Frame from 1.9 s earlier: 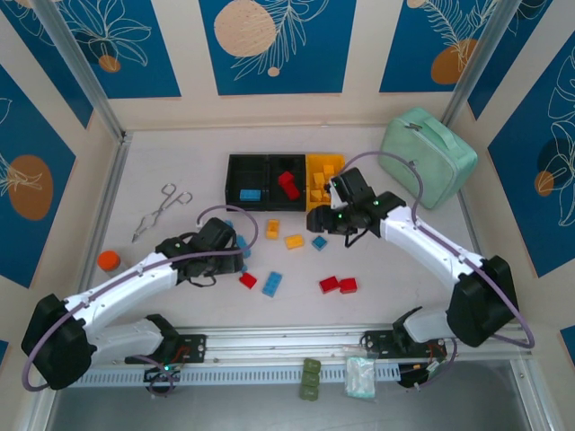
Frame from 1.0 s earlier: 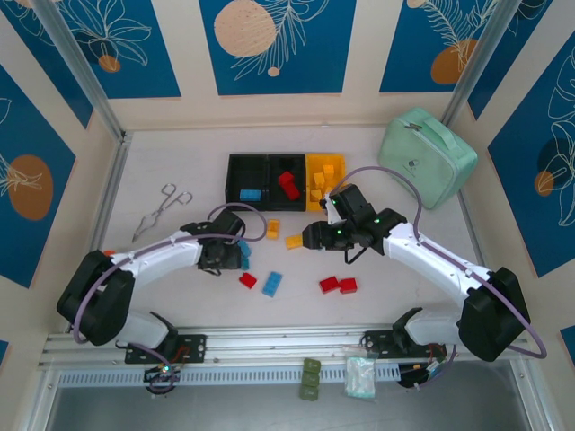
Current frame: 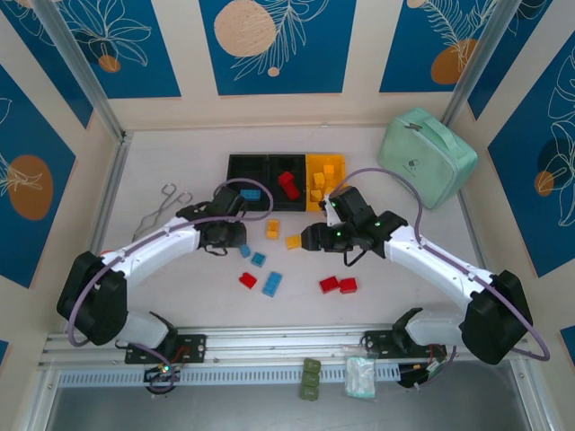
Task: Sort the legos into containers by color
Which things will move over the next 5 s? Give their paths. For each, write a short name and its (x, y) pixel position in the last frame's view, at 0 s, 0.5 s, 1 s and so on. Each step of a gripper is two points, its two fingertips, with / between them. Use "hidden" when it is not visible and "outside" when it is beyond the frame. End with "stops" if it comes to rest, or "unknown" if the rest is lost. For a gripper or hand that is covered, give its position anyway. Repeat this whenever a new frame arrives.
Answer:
small blue lego brick: hidden hidden hidden hidden hidden hidden (319, 242) (319, 242) (318, 242) (295, 225) (259, 198)
robot's left gripper: (229, 238)/(239, 237) (259, 208)/(268, 208) (278, 191)/(286, 191) (275, 191)/(289, 193) (275, 193)/(290, 195) (263, 208)/(279, 210) (239, 242)/(256, 243) (235, 251)/(252, 250) (234, 255)/(251, 254) (221, 265)/(238, 261) (207, 280)/(224, 274)
robot's right gripper: (305, 242)/(321, 243) (311, 246)/(326, 246) (314, 248)/(330, 249) (315, 247)/(330, 249) (316, 248)/(332, 249) (319, 247)/(338, 251) (316, 241)/(336, 247) (315, 240)/(333, 247) (318, 241)/(325, 243) (299, 219)/(306, 220) (259, 197)/(266, 198)

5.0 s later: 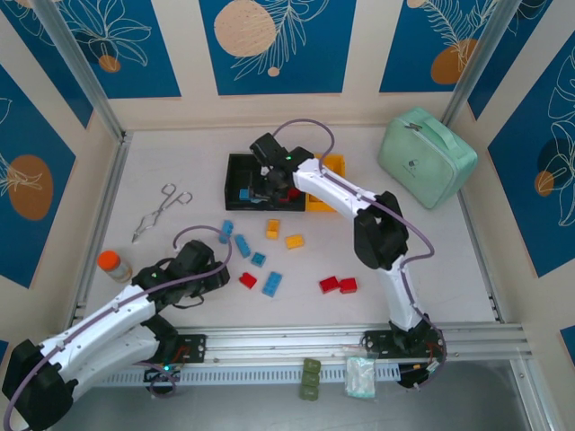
small blue lego brick: (257, 197) (239, 193) stops
long blue lego brick: (226, 232) (226, 232) (226, 232) (226, 232) (226, 232) (226, 232) (225, 232) (225, 225) (232, 207) (245, 185) (252, 175)
robot's left gripper: (207, 280)/(224, 274) (207, 281)/(223, 275) (207, 281)/(223, 275) (207, 270)/(225, 264) (205, 253)/(224, 247) (214, 236)/(232, 232) (216, 231)/(231, 229) (219, 232)/(226, 231) (228, 195)/(235, 194) (244, 178)/(251, 177) (246, 175)/(255, 173)
robot's right gripper: (256, 196)/(262, 197) (236, 191)/(243, 192) (234, 187)/(246, 190) (250, 194)/(263, 195) (274, 224)/(288, 224) (290, 243)/(304, 243) (292, 247)/(305, 248) (292, 247)/(305, 248) (293, 247)/(306, 248) (298, 249)/(312, 250) (301, 250)/(315, 252)

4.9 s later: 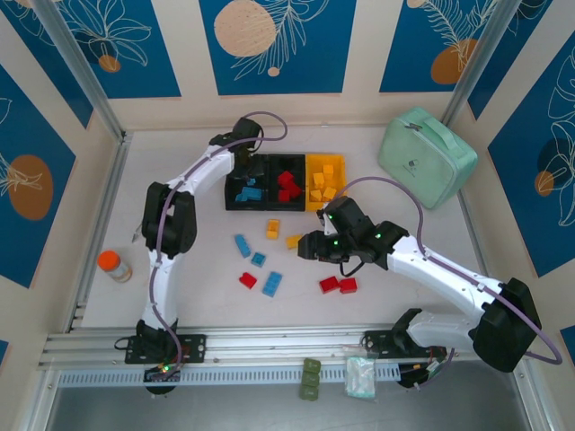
red lego brick: (348, 286) (348, 286) (348, 286) (348, 286) (348, 286) (348, 286) (352, 288) (351, 282) (315, 228) (289, 188) (284, 177)
robot's left gripper: (248, 174)/(254, 173) (243, 174)/(255, 173) (233, 196)/(247, 194) (241, 227)/(256, 227) (251, 250)/(266, 251) (255, 252)/(270, 252) (256, 253)/(270, 253) (256, 254)/(271, 254) (247, 255)/(261, 253) (236, 259)/(251, 257) (234, 261)/(249, 259)
robot's right gripper: (301, 250)/(315, 252) (302, 250)/(316, 252) (310, 251)/(325, 253) (328, 259)/(347, 262) (346, 279)/(366, 283) (342, 281)/(361, 285) (347, 280)/(364, 285) (349, 280)/(361, 284) (314, 223)/(325, 225) (282, 176)/(293, 179) (276, 173)/(289, 177)

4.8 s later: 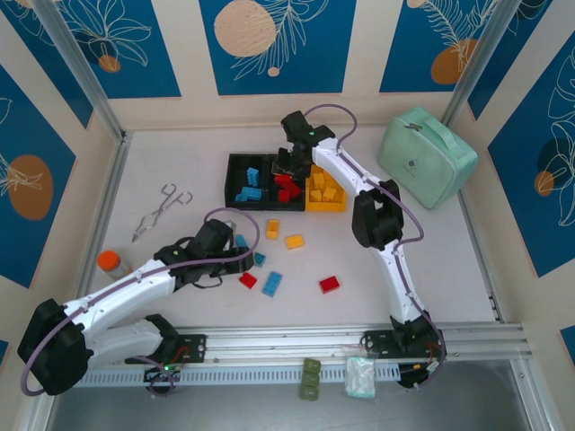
red lego brick: (329, 285) (329, 285) (329, 285) (329, 285) (329, 285) hidden hidden hidden hidden (278, 177) (276, 181)
robot's left gripper: (235, 261)/(250, 259) (234, 262)/(249, 260) (237, 262)/(253, 259) (251, 269)/(266, 268) (251, 279)/(266, 278) (250, 284)/(266, 283) (243, 277)/(259, 275) (239, 275)/(255, 272) stops
robot's right gripper: (279, 173)/(289, 176) (273, 174)/(287, 178) (284, 183)/(300, 186) (312, 243)/(334, 243) (320, 281)/(344, 277) (322, 287)/(337, 285) (310, 258)/(325, 257) (290, 201)/(303, 201) (279, 171)/(292, 172) (273, 170)/(289, 173) (275, 173)/(292, 175)

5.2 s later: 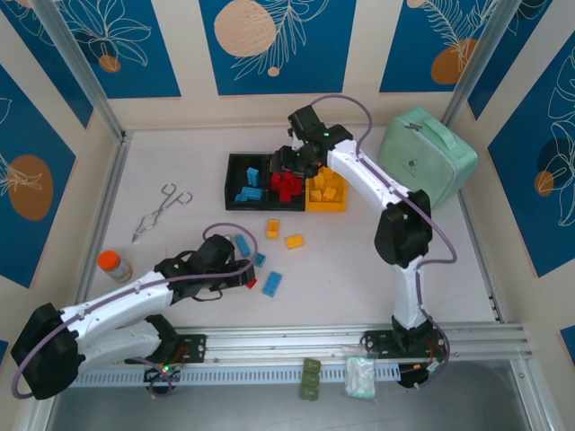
red lego brick: (247, 280) (247, 280) (247, 280) (244, 283) (242, 279) (261, 229) (286, 182) (283, 175) hidden hidden (282, 184)
robot's left gripper: (233, 275)/(251, 272) (236, 279)/(257, 275) (235, 279)/(256, 276) (239, 279)/(249, 278) (237, 275)/(246, 274) (254, 225)/(263, 225) (277, 182)/(285, 182) (286, 172)/(295, 172) (280, 178)/(295, 177) (264, 199)/(281, 198) (236, 246)/(256, 244)
robot's right gripper: (277, 170)/(295, 173) (299, 210)/(318, 211) (317, 235)/(335, 238) (309, 259)/(326, 261) (306, 266)/(323, 268) (312, 262)/(328, 265) (320, 254)/(335, 259) (321, 253)/(337, 259) (320, 254)/(337, 260) (310, 246)/(329, 249) (290, 236)/(311, 234)

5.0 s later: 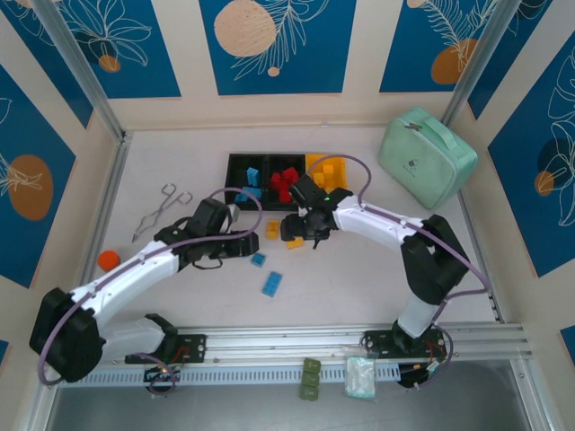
yellow lego brick: (294, 242) (294, 242) (294, 242) hidden hidden (316, 171) stops
robot's left gripper: (236, 247)/(255, 244) (228, 265)/(247, 260) (230, 262)/(249, 257) (240, 262)/(258, 257) (260, 246)/(278, 243) (260, 248)/(279, 245) (259, 248)/(277, 245) (247, 255)/(266, 251) (231, 256)/(251, 251) (229, 250)/(249, 246) (237, 244)/(243, 243)
robot's right gripper: (289, 236)/(311, 234) (286, 242)/(306, 238) (289, 244)/(303, 242) (303, 214)/(317, 213) (320, 179)/(333, 182) (315, 162)/(328, 167) (312, 165)/(328, 171) (312, 176)/(329, 182) (306, 238)/(322, 238) (303, 263)/(318, 263) (298, 269)/(314, 268)

